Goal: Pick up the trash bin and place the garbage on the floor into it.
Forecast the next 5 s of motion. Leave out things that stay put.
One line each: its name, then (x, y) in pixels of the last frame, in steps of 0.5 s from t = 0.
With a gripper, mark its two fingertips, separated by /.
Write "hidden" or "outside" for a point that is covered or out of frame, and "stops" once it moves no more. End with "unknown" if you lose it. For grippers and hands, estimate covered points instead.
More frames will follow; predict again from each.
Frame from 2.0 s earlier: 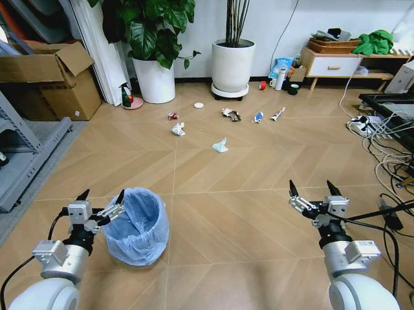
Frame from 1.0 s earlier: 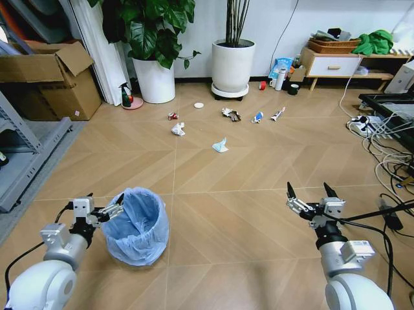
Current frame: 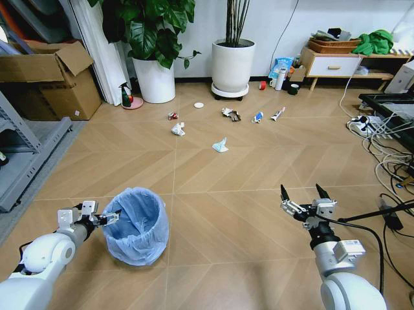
trash bin with blue liner: (136, 226) (136, 226) (137, 226) (139, 222) (134, 199) (131, 182) (133, 182) (136, 183) stops
crumpled white paper ball: (178, 129) (178, 129) (178, 129) (178, 129) (178, 129) (178, 129) (179, 132) (180, 136) (181, 139) (183, 149) (186, 161)
crushed red can: (173, 116) (173, 116) (173, 116) (173, 116) (173, 116) (173, 116) (173, 118) (174, 121) (175, 125) (177, 132) (179, 142)
light blue face mask: (221, 146) (221, 146) (221, 146) (221, 146) (221, 146) (221, 146) (222, 149) (224, 154) (226, 158) (232, 170) (239, 185)
robot's left gripper: (98, 212)/(121, 212) (103, 214)/(122, 214) (113, 213)/(120, 213) (118, 212)/(118, 212) (105, 191)/(106, 191) (99, 177)/(99, 177) (102, 177)/(102, 177) (104, 177)/(104, 177) stops
robot's right gripper: (314, 185)/(283, 187) (312, 186)/(282, 188) (313, 186)/(283, 187) (315, 185)/(285, 186) (329, 180)/(297, 179) (337, 176)/(303, 176) (336, 178)/(302, 177) (334, 178)/(301, 177) stops

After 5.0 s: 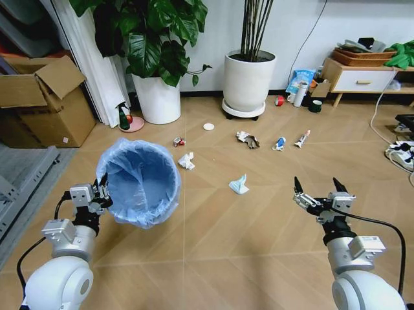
trash bin with blue liner: (138, 183) (139, 184) (139, 184) (140, 185) (139, 188) (140, 201) (140, 203) (140, 203) (141, 201) (144, 204) (151, 212)
crumpled white paper ball: (186, 161) (193, 176) (204, 196) (218, 220) (225, 237) (225, 238) (225, 238) (225, 238) (225, 236) (231, 220) (218, 189)
crushed red can: (179, 142) (185, 153) (194, 168) (205, 187) (209, 199) stops
light blue face mask: (239, 185) (251, 203) (271, 230) (294, 262) (309, 283) hidden (309, 283) stops
robot's left gripper: (106, 176)/(106, 176) (106, 177)/(106, 177) (107, 177)/(107, 177) (107, 178)/(107, 178) (107, 179)/(107, 179) (109, 194)/(109, 194) (109, 195)/(109, 195) (110, 195)/(110, 195) (110, 193)/(110, 193) (112, 194)/(112, 194) (121, 203)/(121, 203)
robot's right gripper: (331, 179)/(298, 179) (329, 179)/(296, 180) (328, 180)/(295, 180) (327, 180)/(295, 181) (323, 183)/(292, 183) (281, 197)/(259, 201) (237, 220)/(219, 225) (232, 231)/(214, 236) (227, 233)/(218, 236) (226, 231)/(225, 231) (226, 177)/(226, 177)

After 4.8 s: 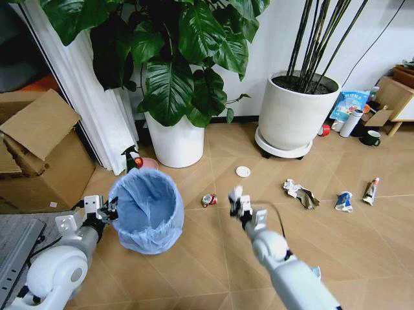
trash bin with blue liner: (146, 211) (159, 213) (165, 212) (163, 212) (162, 213) (155, 213) (157, 213) (159, 213) stops
crumpled white paper ball: (236, 196) (190, 178) (160, 176) (160, 201) (162, 219) (156, 219) (158, 219) (160, 219) stops
robot's left gripper: (116, 199)/(116, 199) (136, 202)/(136, 202) (139, 197)/(139, 197) (137, 197)/(137, 197) (135, 199)/(135, 199) (128, 199)/(128, 199) (130, 198)/(130, 198) (132, 198)/(132, 198) stops
robot's right gripper: (229, 204)/(229, 204) (191, 154)/(190, 154) (157, 186)/(153, 188) (164, 185)/(147, 193) (170, 171)/(147, 180) (212, 155)/(193, 160) (226, 187)/(209, 191) (218, 193)/(203, 199) (221, 194)/(206, 199) (218, 198)/(210, 200) (214, 200)/(214, 200)

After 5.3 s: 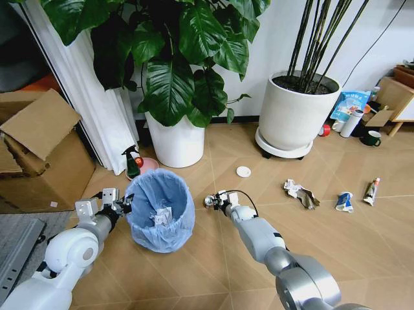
trash bin with blue liner: (160, 211) (158, 210) (160, 213) (161, 217) (162, 217) (162, 217) (162, 218) (164, 220) (166, 221) stops
crumpled white paper ball: (162, 216) (160, 216) (161, 219) (162, 223) (163, 223) (161, 223) (160, 224) (161, 226) (162, 227) stops
crushed red can: (211, 201) (213, 191) (206, 157) (179, 154) (173, 200) (169, 223) (167, 229) (168, 231) (170, 233) stops
robot's left gripper: (133, 196)/(133, 196) (131, 196)/(132, 196) (133, 198)/(133, 198) (135, 202)/(135, 202) (136, 202)/(136, 202) (136, 202)/(136, 202) (135, 202)/(135, 202) (135, 202)/(135, 202) (139, 204)/(139, 204) stops
robot's right gripper: (214, 200)/(213, 200) (216, 190)/(216, 190) (211, 160)/(211, 160) (186, 155)/(186, 155) (173, 191)/(172, 192) (177, 179)/(164, 186) (256, 176)/(236, 183) (295, 225)/(274, 232) (326, 271)/(303, 274) (326, 279)/(303, 280) (316, 280)/(305, 280)

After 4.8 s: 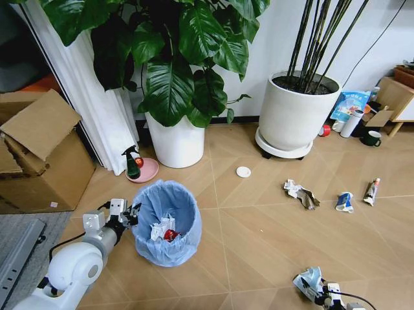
light blue face mask: (309, 283) (311, 283) (309, 253) (275, 201) (210, 177) (171, 195) (168, 207) (163, 228) (173, 221) stops
robot's right gripper: (320, 279)/(303, 279) (313, 281)/(308, 281) (310, 258)/(310, 258) (277, 203)/(277, 203) (206, 172)/(206, 172) (170, 196)/(170, 196) (173, 201)/(167, 208) (180, 195)/(164, 211) (215, 170)/(196, 181) (260, 182)/(239, 189) (270, 190)/(248, 196)

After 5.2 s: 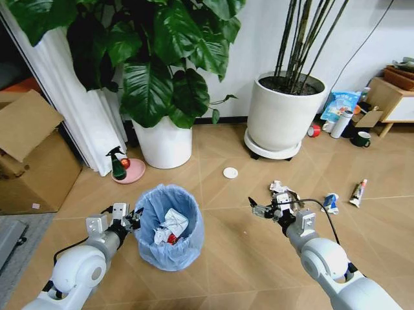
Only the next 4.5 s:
trash bin with blue liner: (169, 227) (170, 228) (171, 228) (171, 228) (171, 228) (168, 228) (165, 229) (157, 226) (141, 217) (135, 215)
crumpled white paper ball: (165, 234) (166, 234) (166, 234) (166, 234) (166, 234) (164, 235) (161, 235) (153, 233) (139, 225) (134, 223)
crushed red can: (173, 239) (174, 240) (175, 240) (175, 240) (175, 240) (172, 240) (169, 241) (162, 237) (147, 228) (141, 226)
light blue face mask: (175, 222) (177, 223) (177, 222) (177, 222) (177, 222) (175, 223) (172, 224) (165, 221) (149, 212) (144, 210)
robot's left gripper: (142, 210)/(142, 210) (143, 211)/(143, 211) (144, 210)/(144, 210) (144, 210)/(144, 210) (144, 210)/(144, 210) (144, 210)/(144, 210) (143, 209)/(143, 209) (130, 210)/(130, 210) (110, 203)/(111, 203) (106, 202)/(106, 202)
robot's right gripper: (272, 191)/(250, 197) (274, 194)/(252, 200) (273, 195)/(251, 201) (272, 196)/(251, 201) (270, 194)/(249, 200) (268, 196)/(247, 202) (265, 203)/(245, 210) (254, 220)/(238, 231) (236, 225)/(221, 237) (230, 230)/(216, 239)

